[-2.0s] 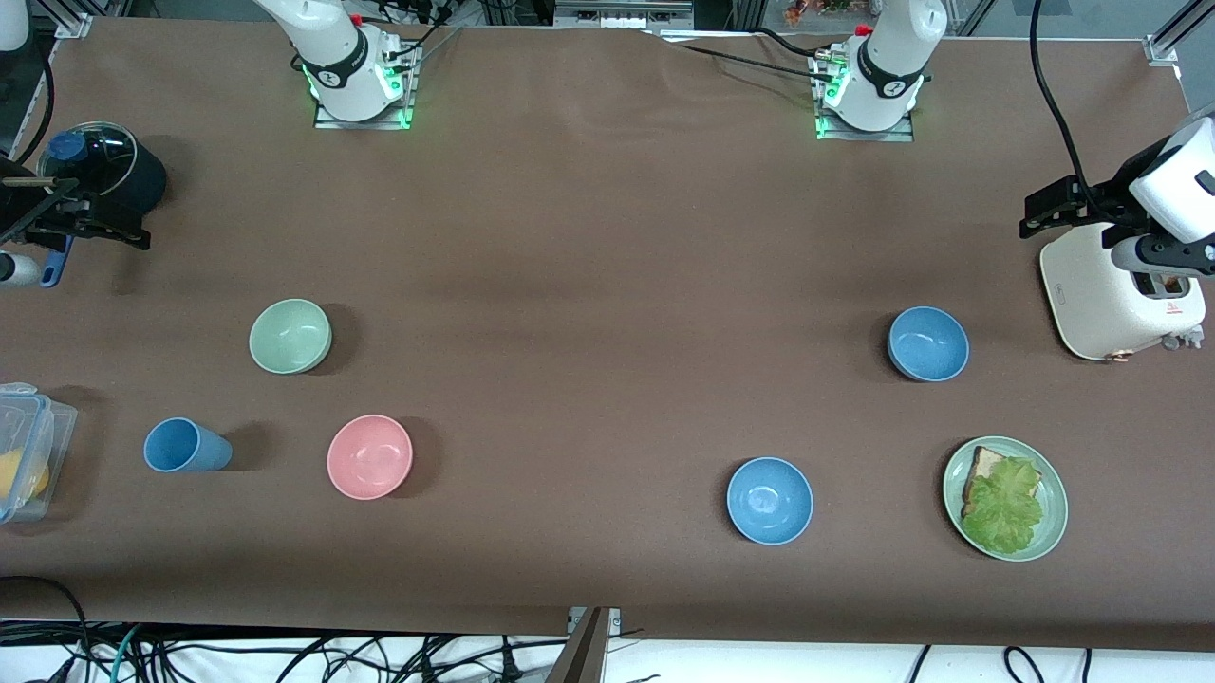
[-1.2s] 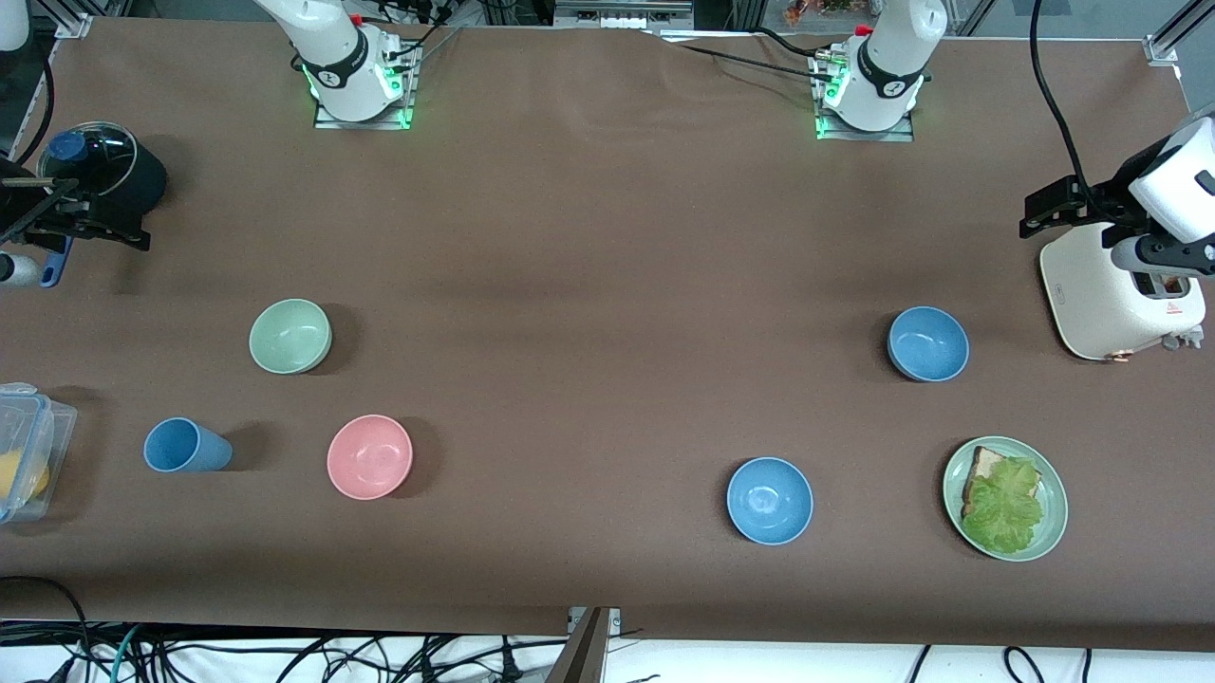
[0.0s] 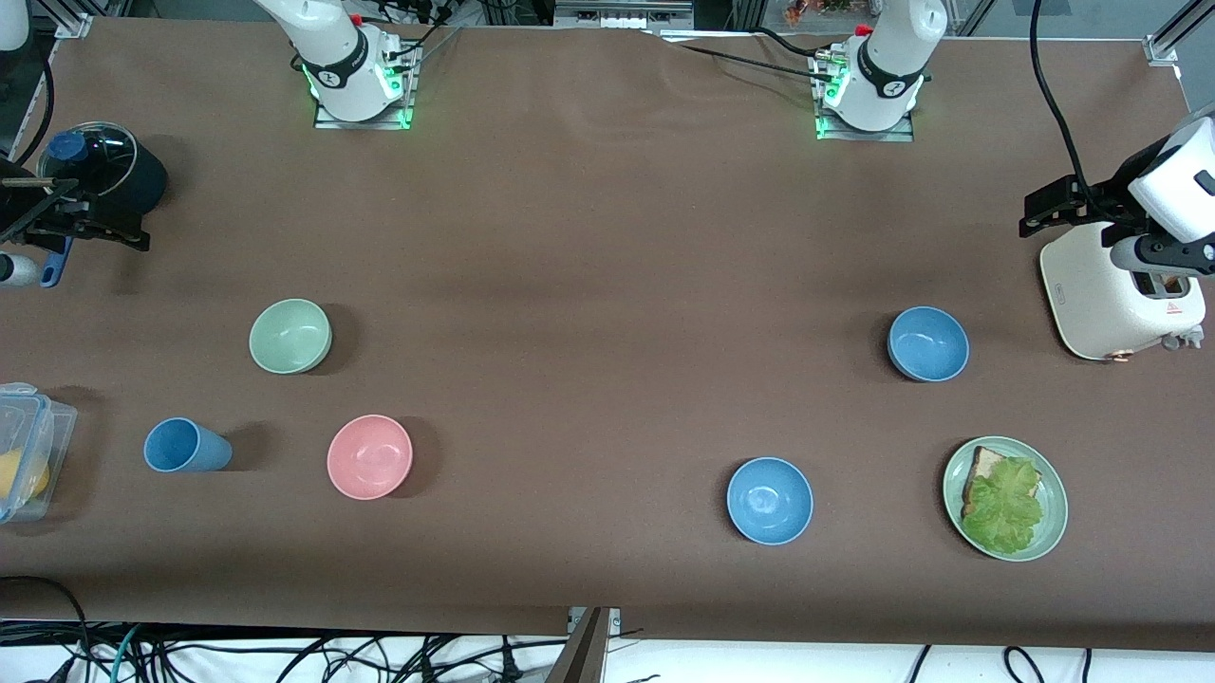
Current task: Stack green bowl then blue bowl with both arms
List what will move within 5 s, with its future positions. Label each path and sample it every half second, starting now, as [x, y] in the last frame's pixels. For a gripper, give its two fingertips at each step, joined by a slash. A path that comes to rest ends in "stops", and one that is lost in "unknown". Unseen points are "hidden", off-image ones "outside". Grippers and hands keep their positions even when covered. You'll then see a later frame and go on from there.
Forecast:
green bowl: [291, 336] [291, 336] [291, 336] [291, 336] [291, 336] [291, 336] [291, 336] [291, 336] [290, 336] [289, 332] [323, 345]
robot's right gripper: [66, 246]/[143, 243] [67, 247]/[144, 244] [67, 247]/[145, 245] [75, 258]/[149, 256] [107, 280]/[170, 283] [177, 312]/[229, 315] [209, 327]/[258, 330] [228, 327]/[275, 330] [241, 328]/[272, 331] [256, 332]/[259, 332] [293, 344]/[296, 344]

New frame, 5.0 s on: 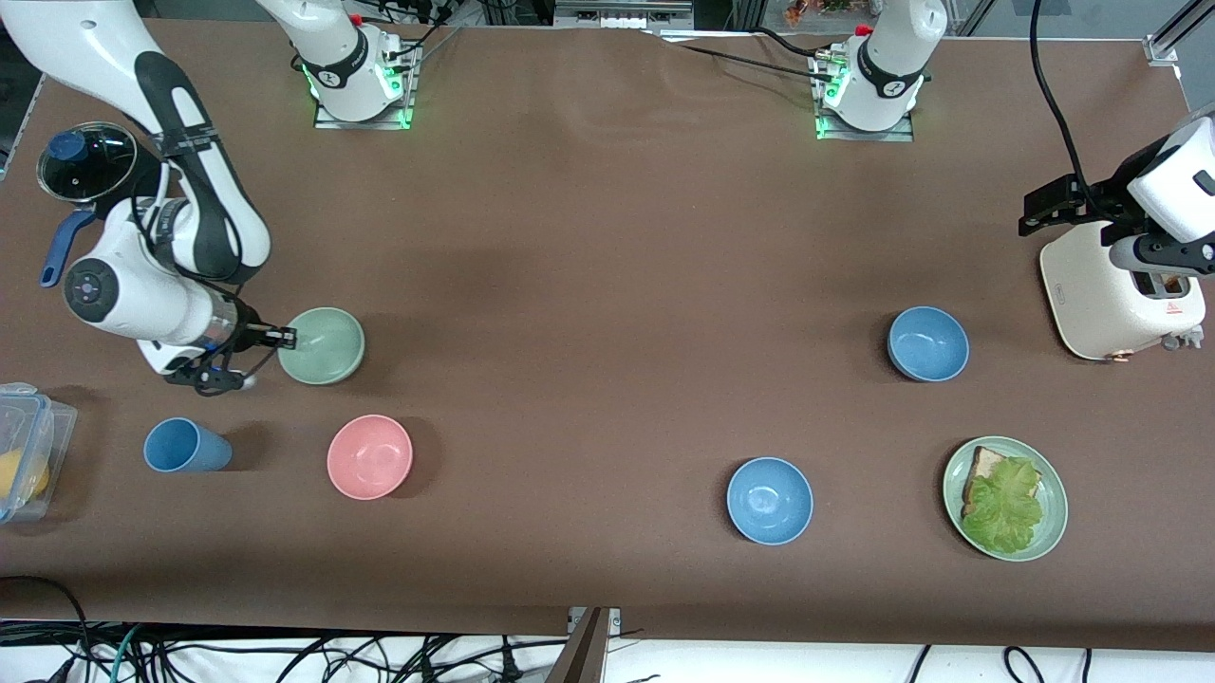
green bowl: [321, 345] [426, 333] [526, 320] [592, 310] [625, 303] stops
robot's left gripper: [1024, 227]/[1100, 236] [1024, 227]/[1100, 236] [1025, 227]/[1100, 236] [1025, 227]/[1100, 236] [1025, 228]/[1100, 236] [1025, 228]/[1100, 236] [1025, 228]/[1100, 236] [1025, 228]/[1101, 236] [1025, 227]/[1101, 235] [1025, 228]/[1100, 236] [1057, 250]/[1128, 250]
robot's right gripper: [291, 344]/[294, 344] [392, 332]/[395, 332] [488, 310]/[490, 310] [571, 295]/[574, 296] [600, 285]/[602, 286] [605, 286]/[607, 287] [599, 288]/[627, 302] [479, 318]/[534, 325] [275, 331]/[339, 326] [151, 299]/[223, 296] [109, 291]/[182, 293]

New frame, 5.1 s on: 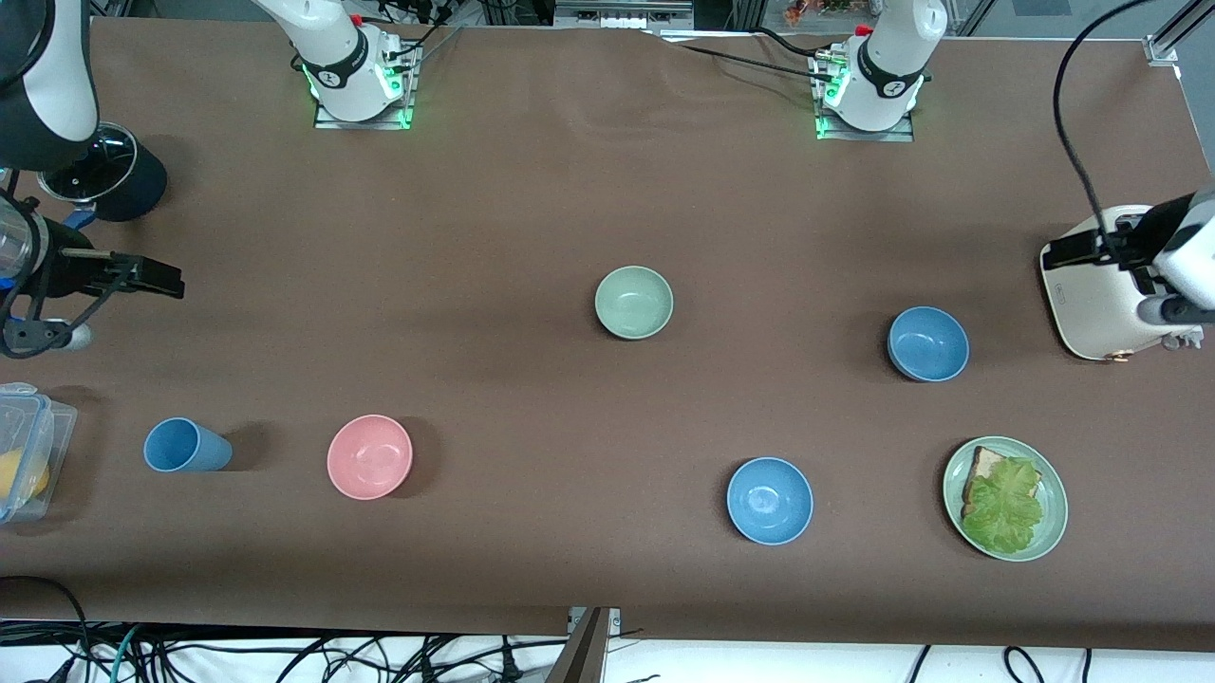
blue bowl: [928, 343] [928, 343] [928, 343] [928, 343] [925, 341] [922, 341] [877, 334] [747, 305] [668, 290] [644, 288] [633, 289]
robot's left gripper: [1046, 263]/[1115, 263] [1029, 296]/[1091, 292] [974, 323]/[1027, 319] [947, 337]/[997, 334] [941, 339]/[968, 338] [947, 345]/[954, 345] [920, 338]/[925, 339] [768, 315]/[772, 316] [680, 293]/[684, 294] [657, 292]/[661, 293] [657, 298]/[662, 299]
robot's right gripper: [102, 288]/[177, 290] [67, 272]/[150, 273] [21, 266]/[108, 267] [27, 268]/[112, 269] [34, 271]/[118, 271] stops

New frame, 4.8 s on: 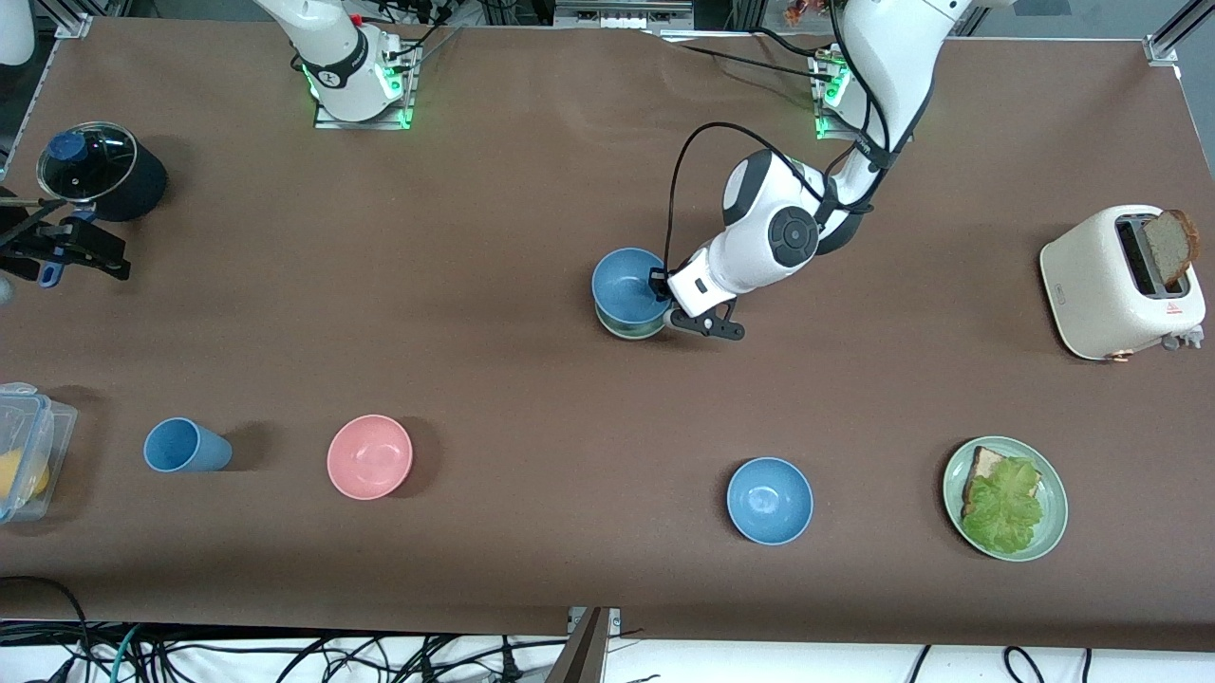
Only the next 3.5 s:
robot's left gripper: [658, 296]/[662, 297] [657, 300]/[661, 301] [663, 306]/[667, 307] [650, 304]/[680, 311] [703, 323]/[749, 330] [876, 282]/[937, 289] [972, 254]/[1042, 255] [974, 254]/[1045, 256]

